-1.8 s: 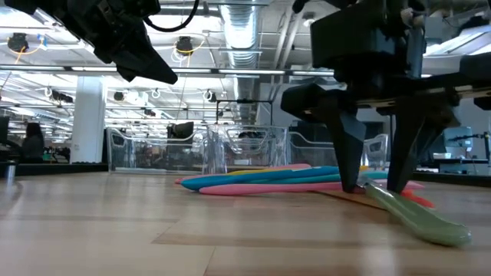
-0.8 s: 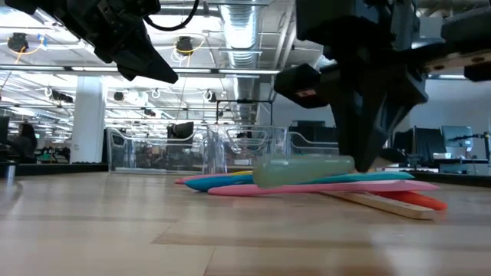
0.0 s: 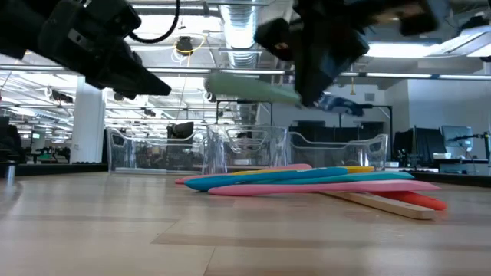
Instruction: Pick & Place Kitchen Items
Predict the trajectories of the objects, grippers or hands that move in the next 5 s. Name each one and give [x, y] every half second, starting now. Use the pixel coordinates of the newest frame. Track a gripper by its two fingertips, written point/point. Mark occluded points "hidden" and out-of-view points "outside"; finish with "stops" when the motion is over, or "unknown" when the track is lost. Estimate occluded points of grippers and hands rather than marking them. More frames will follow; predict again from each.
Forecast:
green-handled metal knife: [285, 95] [257, 32] [244, 21] [232, 15] [230, 14] [231, 15] [232, 18] [230, 19] [222, 23] [204, 42] [193, 67]
robot's left gripper: [171, 93]/[171, 93] [186, 30]/[186, 30] [186, 15]/[179, 9] outside outside outside outside outside outside [208, 23]/[208, 23] [198, 50]/[198, 50]
robot's right gripper: [298, 101]/[297, 101] [246, 29]/[245, 29] [223, 12]/[223, 13] [216, 8]/[216, 8] [214, 6]/[214, 7] [216, 9]/[216, 10] [218, 10]/[218, 11] [231, 4]/[228, 10] [307, 4]/[305, 5] [315, 45]/[315, 45] [323, 67]/[323, 67]

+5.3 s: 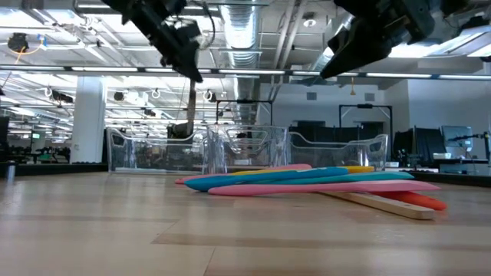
green-handled metal knife: [193, 88] [176, 113] [161, 135] [158, 145] [155, 158] [153, 165] stops
robot's left gripper: [200, 81]/[200, 81] [189, 119]/[189, 119] [172, 128]/[172, 128] [167, 141]/[167, 141] [171, 154]/[172, 154] [179, 124]/[181, 125] [198, 48]/[198, 48] outside [193, 25]/[193, 24] [226, 73]/[226, 73] [246, 79]/[247, 78]

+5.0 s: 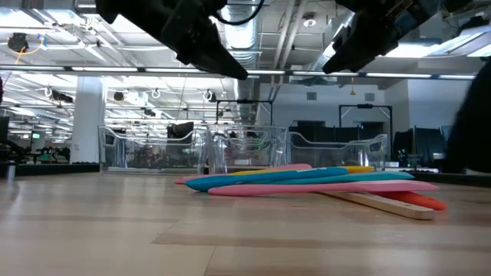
robot's left gripper: [246, 79]/[247, 78] [247, 87]/[247, 86] [247, 89]/[247, 89] [248, 88]/[248, 88] [250, 86]/[250, 85] [251, 84]/[251, 83] [252, 81]/[253, 81] [253, 79]/[254, 79] [254, 79]/[254, 79] [254, 79]/[254, 78] [250, 86]/[250, 86]
robot's right gripper: [324, 71]/[324, 71] [326, 73]/[326, 73] [325, 72]/[325, 72] [325, 72]/[325, 72] [324, 72]/[324, 72] [324, 72]/[324, 72] [325, 72]/[325, 72] [321, 65]/[321, 65] [334, 49]/[334, 49] [360, 40]/[360, 40] [366, 74]/[366, 74]

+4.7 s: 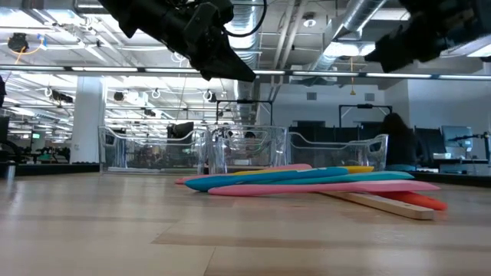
robot's left gripper: [254, 79]/[254, 79] [236, 108]/[236, 108] [236, 110]/[236, 109] [237, 152]/[237, 152] [242, 175]/[241, 175] [246, 177]/[245, 178] [248, 169]/[248, 169] [248, 169]/[248, 169] [245, 175]/[245, 175] [243, 183]/[243, 183] [243, 182]/[243, 182]
robot's right gripper: [365, 60]/[365, 60] [365, 71]/[365, 71] stops

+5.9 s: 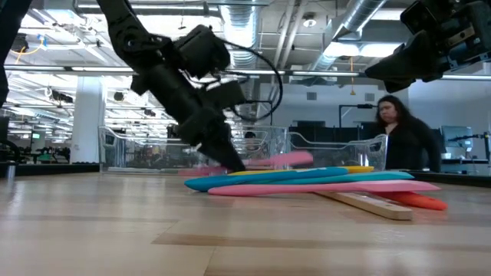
pink plastic knife: [246, 164] [245, 83] [247, 49] [255, 89] [250, 119] [248, 132] [246, 140] [246, 150] [248, 160] [250, 170] [250, 170]
robot's left gripper: [245, 172]/[245, 172] [250, 78]/[250, 78] [241, 54]/[241, 53] [256, 91]/[256, 91] [249, 123]/[250, 122] [247, 140]/[247, 140] [247, 149]/[247, 149] [245, 149]/[249, 148] [256, 132]/[262, 130] [258, 74]/[260, 74] [272, 56]/[272, 56]

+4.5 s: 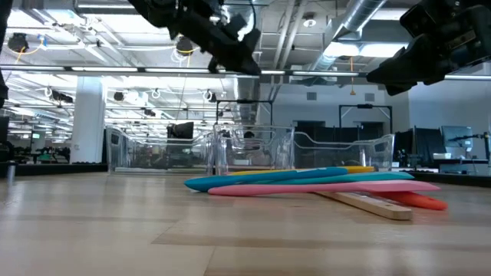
robot's left gripper: [258, 74]/[260, 74] [272, 56]/[272, 56] [234, 61]/[234, 61] [190, 31]/[190, 31] [191, 28]/[191, 28] [193, 30]/[193, 30] [194, 32]/[194, 32] [195, 36]/[195, 36] stops
robot's right gripper: [367, 77]/[367, 77] [365, 70]/[365, 70] [364, 68]/[364, 68] [359, 63]/[359, 63] [361, 105]/[361, 105] [365, 125]/[365, 125] [400, 148]/[400, 148] [396, 145]/[396, 145] [386, 165]/[383, 163] [381, 186]/[363, 166] [367, 180]/[351, 159]

